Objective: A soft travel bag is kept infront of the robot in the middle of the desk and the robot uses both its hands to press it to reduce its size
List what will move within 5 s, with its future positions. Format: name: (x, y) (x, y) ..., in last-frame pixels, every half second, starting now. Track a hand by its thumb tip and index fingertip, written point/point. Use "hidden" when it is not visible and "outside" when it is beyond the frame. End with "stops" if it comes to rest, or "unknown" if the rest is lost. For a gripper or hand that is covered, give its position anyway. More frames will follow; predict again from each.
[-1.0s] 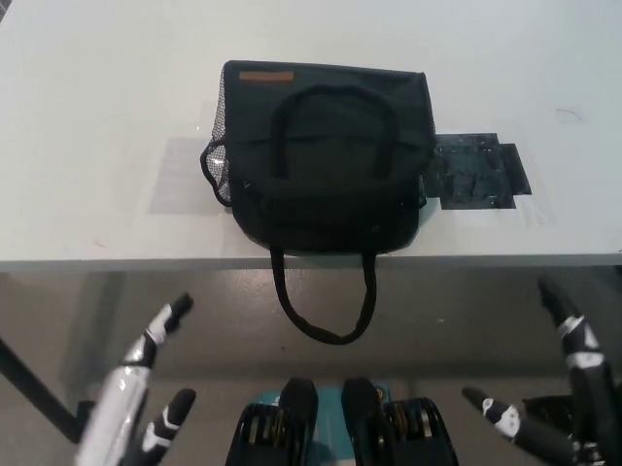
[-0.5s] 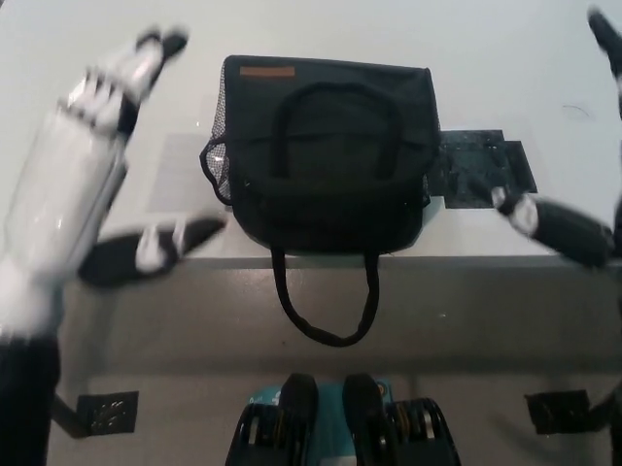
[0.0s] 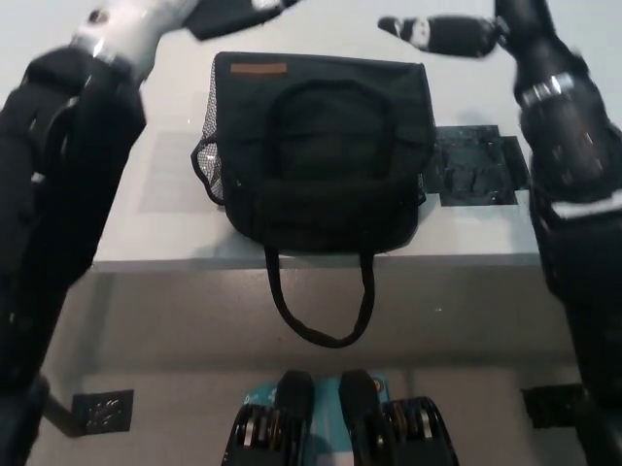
black soft travel bag: (323, 157) (323, 157) (323, 157) (323, 157) (322, 159) (315, 186) (310, 210) (309, 214) (312, 205) (316, 193) (317, 191)
left robot hand: (299, 0)/(258, 0) (299, 0)/(262, 0) (327, 0)/(286, 0) (346, 41)/(294, 7) (353, 84)/(294, 47) (332, 133)/(275, 104) (332, 169)/(277, 138) (330, 179)/(277, 141) (332, 169)/(280, 126) (339, 31)/(290, 23) outside
right robot hand: (381, 23)/(481, 0) (349, 21)/(424, 0) (351, 41)/(407, 0) (350, 57)/(405, 0) (342, 85)/(394, 3) (322, 135)/(363, 62) (322, 172)/(361, 107) (320, 183)/(353, 116) (325, 173)/(357, 101) (358, 32)/(418, 18) outside

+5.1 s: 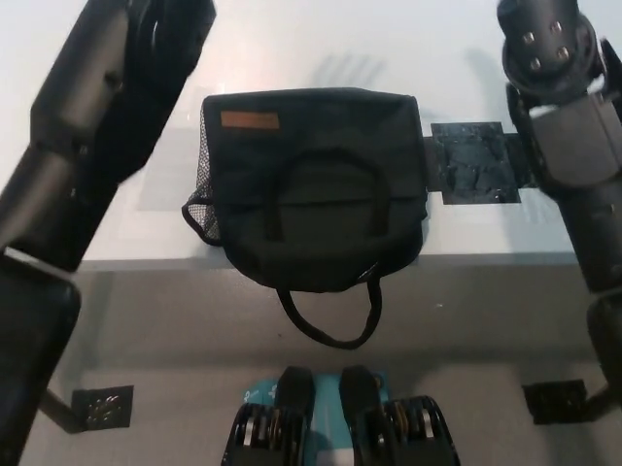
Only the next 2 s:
left robot hand: outside (326, 88)/(277, 16) (258, 331)/(237, 227) (217, 447)/(207, 344) (210, 461)/(215, 396)
right robot hand: outside (408, 72)/(499, 9) (420, 316)/(489, 177) (428, 453)/(488, 324) (448, 464)/(468, 374)

